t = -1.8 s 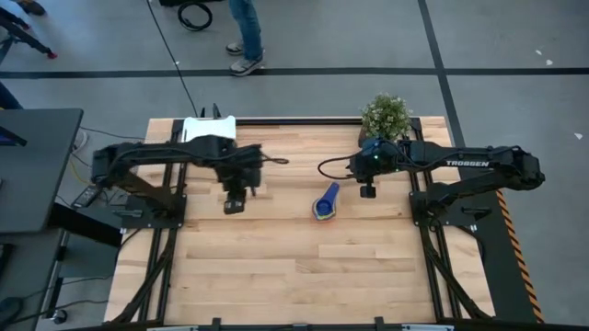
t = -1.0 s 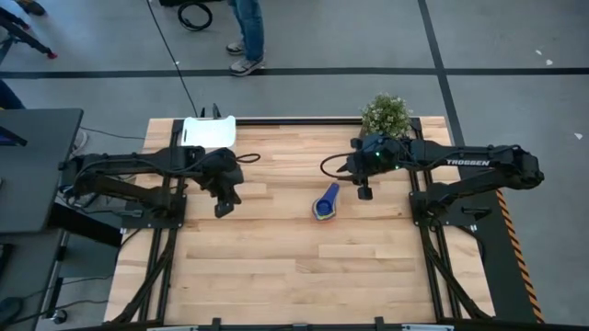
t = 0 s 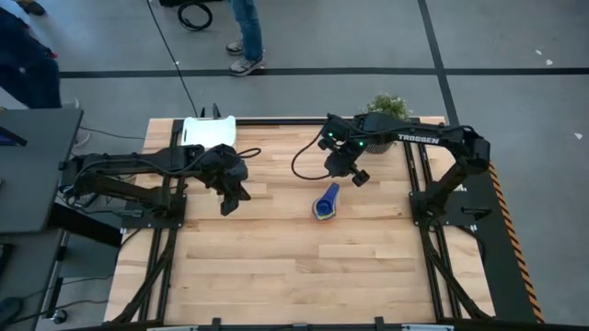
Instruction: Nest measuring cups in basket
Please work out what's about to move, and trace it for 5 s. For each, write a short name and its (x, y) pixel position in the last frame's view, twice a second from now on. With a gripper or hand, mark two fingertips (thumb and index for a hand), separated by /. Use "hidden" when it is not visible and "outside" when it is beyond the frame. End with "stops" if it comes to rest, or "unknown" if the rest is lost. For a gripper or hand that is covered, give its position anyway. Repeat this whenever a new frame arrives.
robot's right gripper: (332, 178)/(329, 175) (329, 175)/(329, 175) (322, 167)/(321, 166) (322, 172)/(321, 171) (323, 173)/(322, 172) (322, 174)/(321, 173) (331, 188)/(322, 180) (335, 193)/(319, 180) (339, 196)/(321, 183) (338, 203)/(321, 191) (335, 207)/(318, 194)

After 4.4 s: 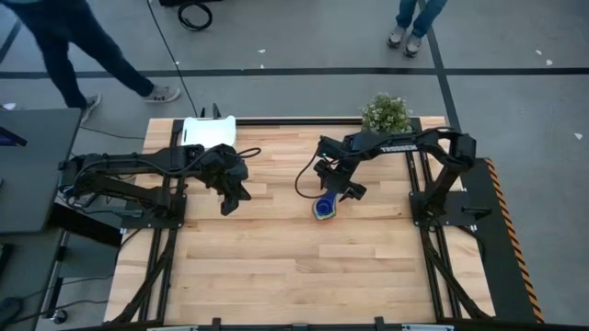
stack of colorful measuring cups: (325, 203) (325, 203) (322, 205) (316, 204) (315, 204) (313, 204) (310, 203) (307, 202) (302, 198) stops
robot's right gripper: (338, 202)/(321, 190) (337, 206)/(319, 195) (332, 208)/(316, 195) (326, 207)/(311, 193) (326, 208)/(312, 193) (325, 208)/(311, 193) (319, 207)/(307, 192) (317, 205)/(306, 190) (319, 205)/(308, 191) (317, 205)/(307, 190) (312, 204)/(303, 192)

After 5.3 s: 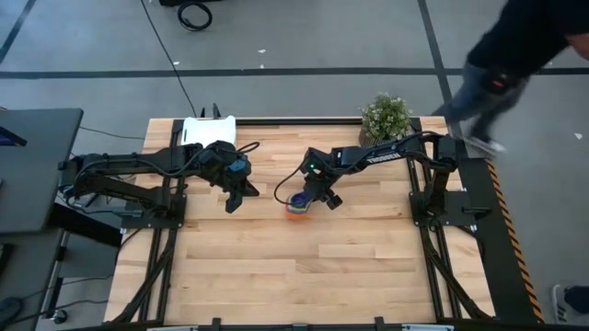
stack of colorful measuring cups: (299, 203) (299, 207) (301, 209) (302, 211) (303, 211) (300, 206) (297, 201) (294, 195) (290, 188) (287, 182) (277, 168)
robot's left gripper: (259, 194)/(259, 195) (259, 194)/(259, 195) (259, 194)/(259, 195) (259, 194)/(259, 195) (259, 194)/(259, 195) (259, 194)/(259, 195) (259, 194)/(259, 195) (260, 194)/(260, 194) (260, 194)/(260, 194) (252, 185)/(253, 185) (218, 169)/(218, 170)
robot's right gripper: (311, 202)/(305, 194) (310, 203)/(305, 196) (310, 203)/(305, 196) (309, 202)/(306, 197) (308, 201)/(306, 198) (308, 198)/(306, 196) (307, 191)/(306, 189) (303, 183)/(301, 180) (299, 175)/(298, 172) (300, 170)/(299, 167) (294, 156)/(293, 153)

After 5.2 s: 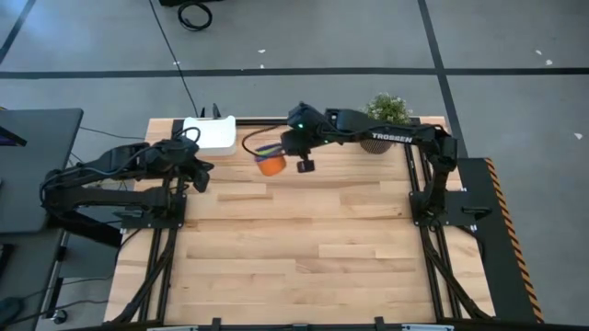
stack of colorful measuring cups: (271, 159) (241, 144) (237, 140) (237, 136) (236, 125) (235, 115) (238, 114) (241, 112) (245, 113) (249, 116) (254, 115)
white plastic basket: (208, 135) (208, 135) (208, 135) (208, 135) (209, 136) (209, 136) (209, 136) (209, 137) (214, 139) (228, 143) (232, 144)
human hand: outside outside outside outside outside (282, 329)/(274, 316) (286, 329)/(278, 316) (290, 328)/(283, 315) (293, 328)/(286, 314) (294, 327)/(287, 313) (297, 328)/(290, 313)
robot's left gripper: (214, 166)/(215, 166) (208, 163)/(209, 164) (198, 155)/(199, 156) (198, 156)/(198, 156) (193, 149)/(193, 149) (191, 141)/(192, 140) (210, 133)/(210, 133) (221, 133)/(222, 133) (240, 143)/(240, 143) (257, 149)/(257, 149) (256, 150)/(256, 150)
robot's right gripper: (286, 149)/(285, 145) (256, 133)/(255, 130) (250, 131)/(250, 128) (247, 125)/(246, 122) (243, 118)/(243, 115) (249, 106)/(249, 103) (253, 101)/(253, 97) (257, 101)/(257, 98) (257, 101)/(257, 97) stops

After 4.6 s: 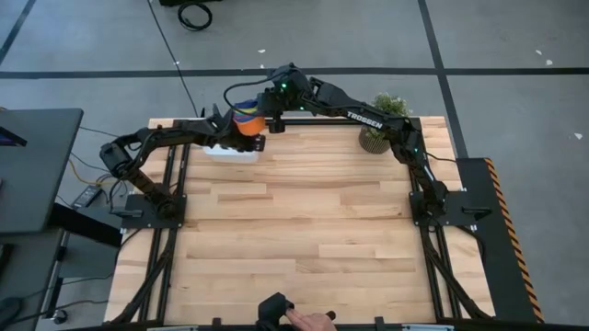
stack of colorful measuring cups: (250, 117) (255, 115) (259, 112) (258, 116) (256, 120) (253, 124) (256, 123) (255, 129) (255, 130) (256, 127) (258, 133)
white plastic basket: (231, 143) (232, 144) (234, 144) (237, 144) (241, 144) (246, 144) (255, 146) stops
human hand: (294, 327)/(287, 313) (298, 328)/(291, 313) (302, 328)/(295, 313) (299, 329)/(291, 318) (296, 329)/(288, 322) (294, 329)/(285, 325) (295, 329)/(289, 320) (294, 329)/(288, 316) (293, 328)/(291, 315) (292, 328)/(295, 317) (293, 328)/(297, 319)
robot's left gripper: (260, 149)/(260, 149) (253, 149)/(253, 150) (238, 135)/(239, 135) (206, 129)/(207, 129) (207, 137)/(208, 137) (219, 141)/(219, 141) (224, 143)/(225, 143) (211, 127)/(211, 127) stops
robot's right gripper: (258, 101)/(258, 97) (262, 97)/(262, 94) (268, 98)/(268, 95) (262, 105)/(262, 102) (259, 110)/(259, 106) (260, 111)/(260, 108) (262, 112)/(262, 108) (261, 118)/(261, 115) (265, 117)/(265, 114) (270, 115)/(271, 112) (271, 123)/(272, 121)

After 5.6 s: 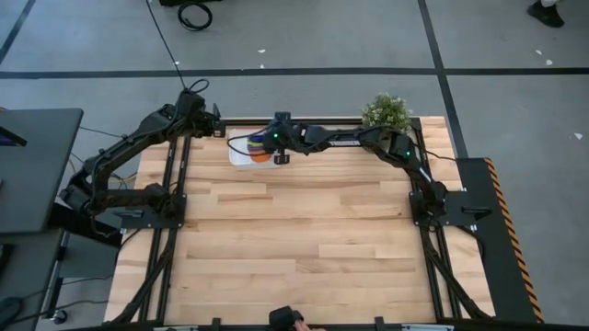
stack of colorful measuring cups: (260, 147) (261, 150) (261, 153) (261, 155) (259, 156) (257, 157) (257, 159) stops
robot's right gripper: (272, 136)/(272, 134) (275, 141)/(274, 138) (275, 147)/(275, 145) (275, 146)/(275, 143) (272, 148)/(272, 144) (271, 149)/(270, 143) (270, 147)/(268, 141) (269, 146)/(267, 141) (266, 152)/(263, 147) stops

